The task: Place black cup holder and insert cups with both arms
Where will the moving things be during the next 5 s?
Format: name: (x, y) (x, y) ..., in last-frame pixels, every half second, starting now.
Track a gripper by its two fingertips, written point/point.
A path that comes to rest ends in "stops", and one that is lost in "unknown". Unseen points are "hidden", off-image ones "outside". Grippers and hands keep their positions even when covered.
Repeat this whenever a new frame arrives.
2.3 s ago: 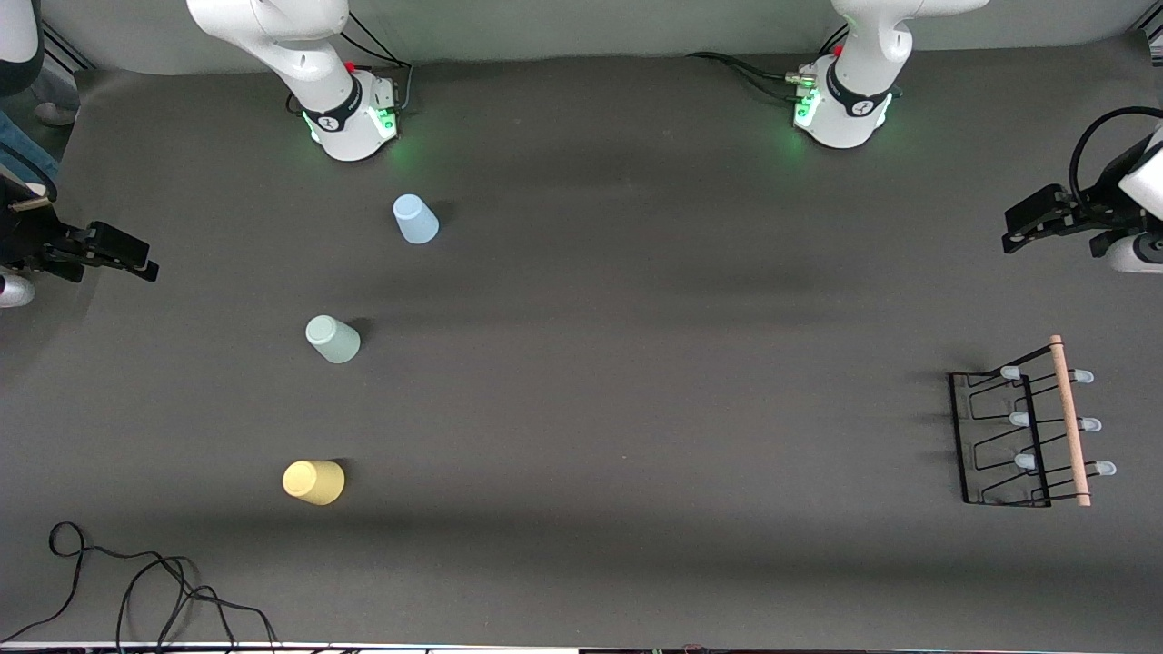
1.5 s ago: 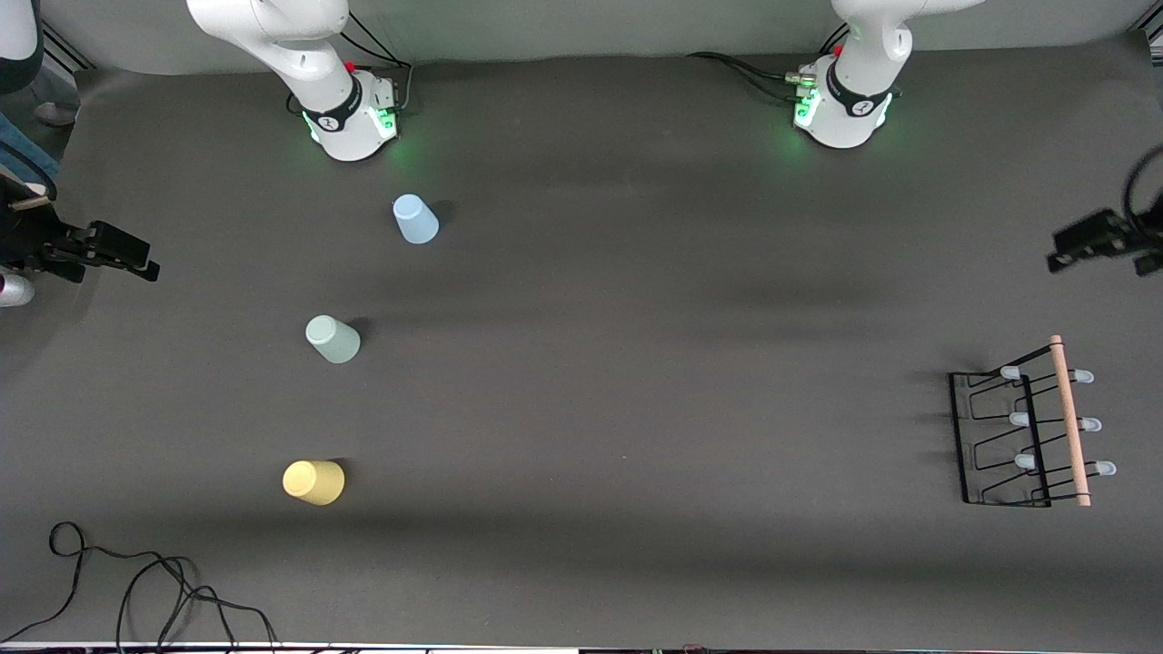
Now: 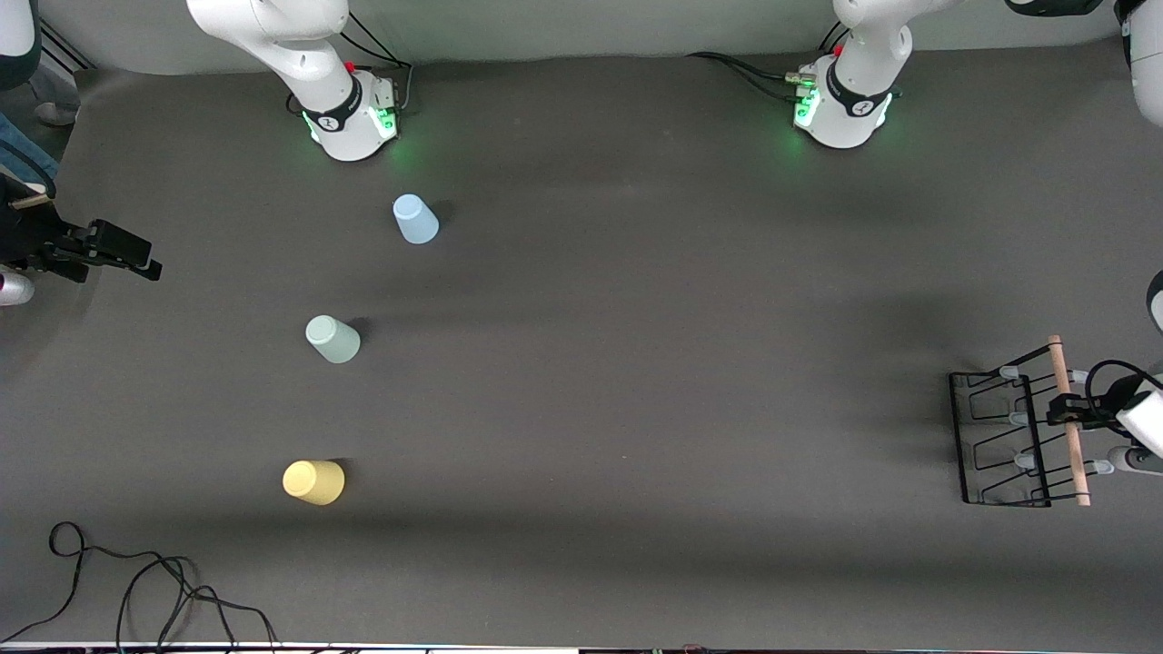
black wire cup holder with wooden handle: (1027, 429) (1024, 430) (980, 418) (886, 401) (771, 385) (659, 370) (603, 355) (551, 339) (538, 338) stops
robot's left gripper: (1050, 420)/(1086, 424) (1058, 424)/(1068, 425) (1022, 415)/(1033, 415) (921, 397)/(932, 395) (771, 363)/(782, 362) (644, 350)/(654, 349) (561, 331)/(570, 330) (528, 302)/(537, 302) (518, 315)/(544, 317) (541, 331)/(601, 330) (764, 374)/(833, 367)
robot's right gripper: (89, 276)/(156, 274) (89, 276)/(156, 274) (89, 276)/(156, 274) (89, 276)/(156, 274) (89, 276)/(156, 274) (89, 276)/(156, 274) (89, 276)/(156, 274) (90, 276)/(157, 274) (91, 276)/(158, 274) (142, 266)/(208, 260) (211, 288)/(269, 280)

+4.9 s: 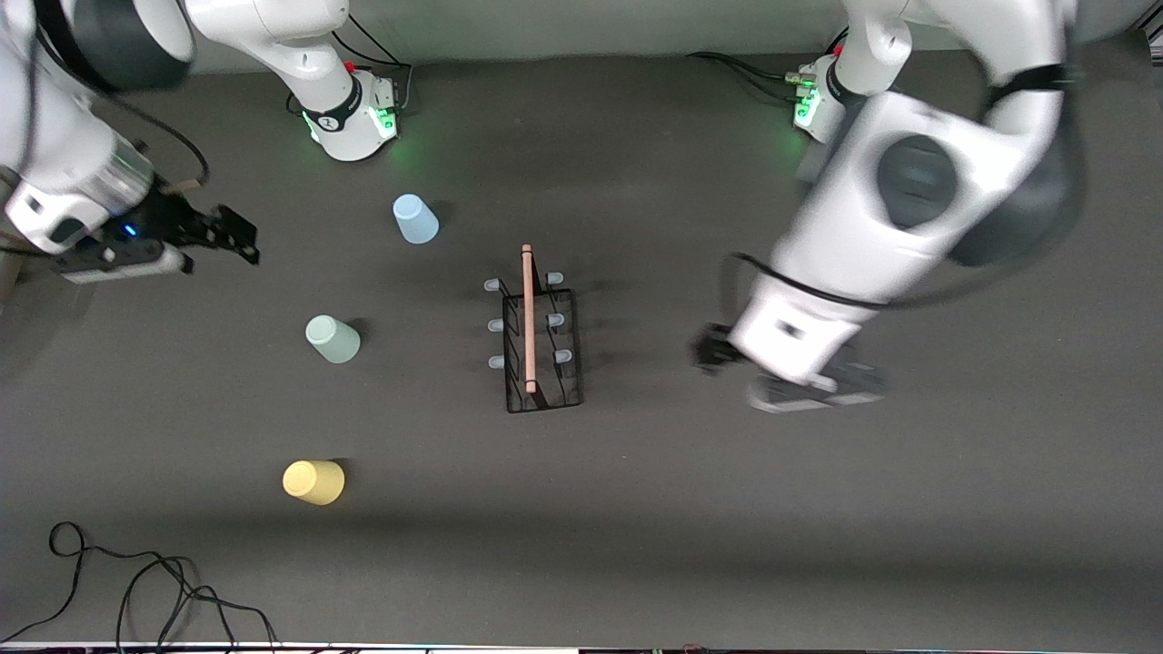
pale green cup: (333, 338) (333, 338) (333, 338) (334, 338) (291, 311) (252, 272) (414, 235) (465, 253) (494, 273) (496, 288) (496, 292)
robot's left gripper: (716, 369)/(784, 362) (966, 372)/(1036, 368) (1027, 359)/(1098, 358) (1049, 284)/(1129, 281) (1030, 260)/(1112, 259) (995, 251)/(1074, 246) (994, 263)/(1073, 258) (995, 264)/(1072, 260) (995, 265)/(1072, 260) (996, 268)/(1072, 262) (1004, 272)/(1080, 265)
robot's right gripper: (197, 272)/(257, 264) (271, 340)/(322, 334) (298, 344)/(345, 338) (311, 335)/(345, 330) (284, 322)/(318, 318) (220, 259)/(260, 261) (392, 215)/(426, 233) (476, 230)/(502, 255) (478, 253)/(501, 276) (484, 271)/(506, 294) (462, 256)/(497, 293)

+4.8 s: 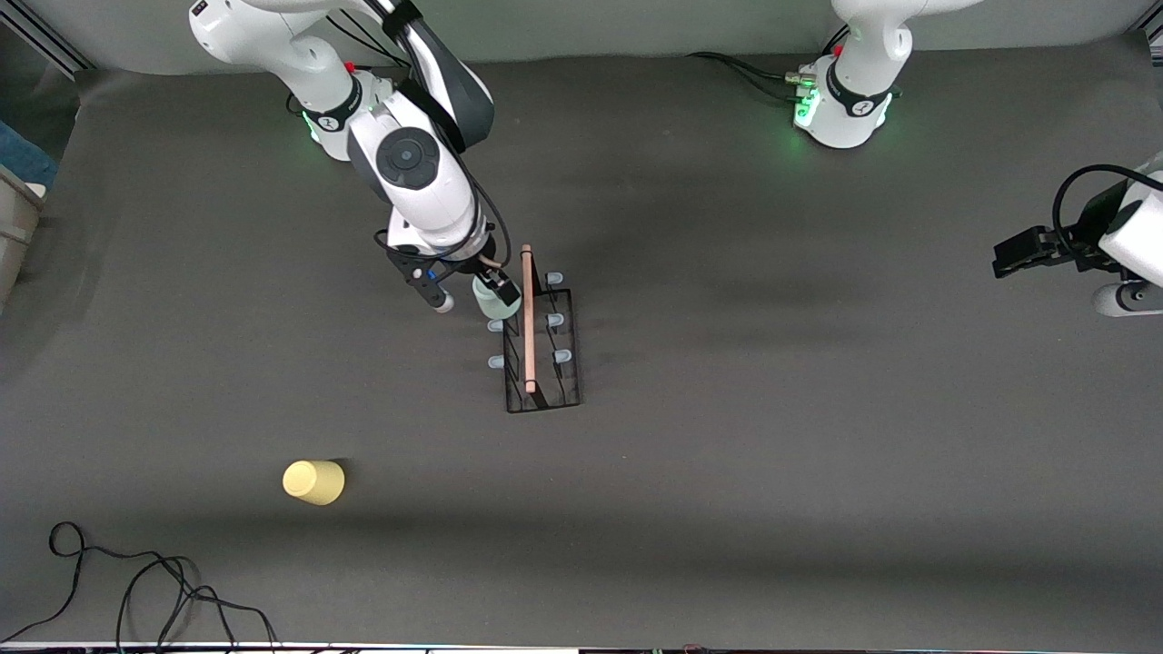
yellow cup: (314, 481) (314, 481) (314, 481) (314, 481) (315, 481) (305, 459) (277, 400) (316, 376) (393, 371) (469, 366) (492, 370)
robot's left gripper: (999, 270)/(1075, 264) (1007, 272)/(1083, 265) (1009, 272)/(1084, 265) (1009, 274)/(1085, 266) (1009, 274)/(1085, 266) (1011, 274)/(1086, 267) (1019, 275)/(1095, 267) stops
robot's right gripper: (475, 264)/(507, 298) (391, 266)/(438, 300) (216, 369)/(277, 378) (234, 463)/(291, 461) (283, 478)/(333, 475) (287, 480)/(324, 478) (243, 414)/(284, 413) (327, 323)/(369, 337) (461, 307)/(491, 336) (462, 341)/(488, 370) (482, 349)/(506, 377)

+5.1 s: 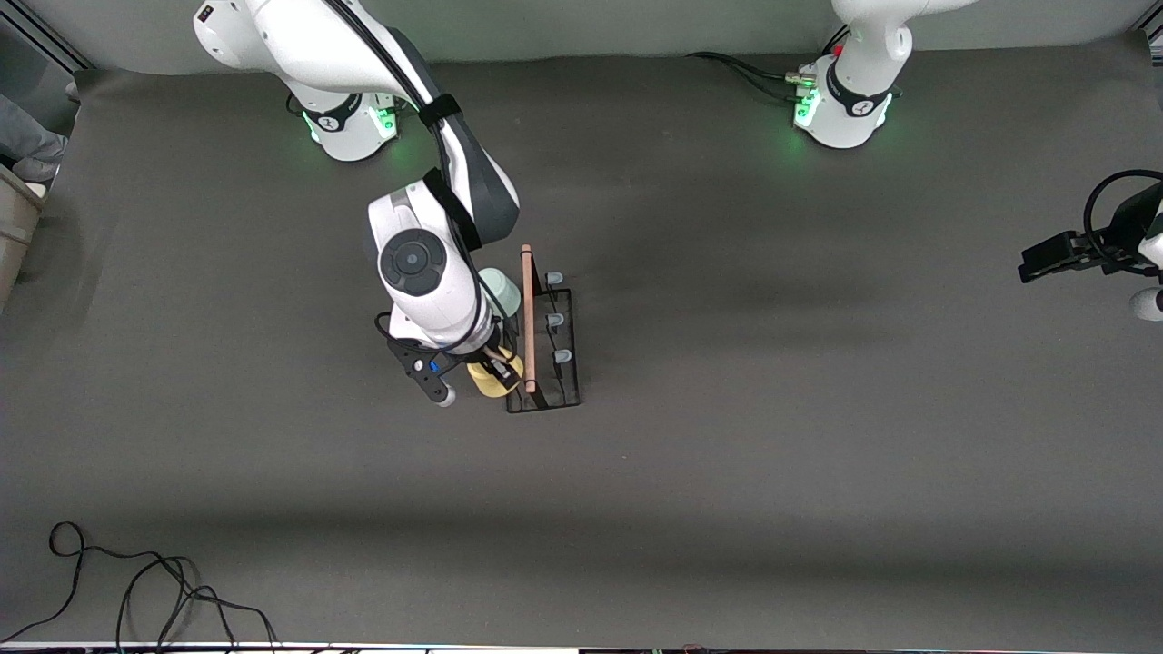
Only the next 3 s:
robot's right gripper: (482, 351)/(506, 378) (481, 351)/(514, 388) (429, 290)/(476, 329) (281, 261)/(344, 280) (138, 278)/(204, 283) (103, 281)/(168, 282) (95, 274)/(162, 275)

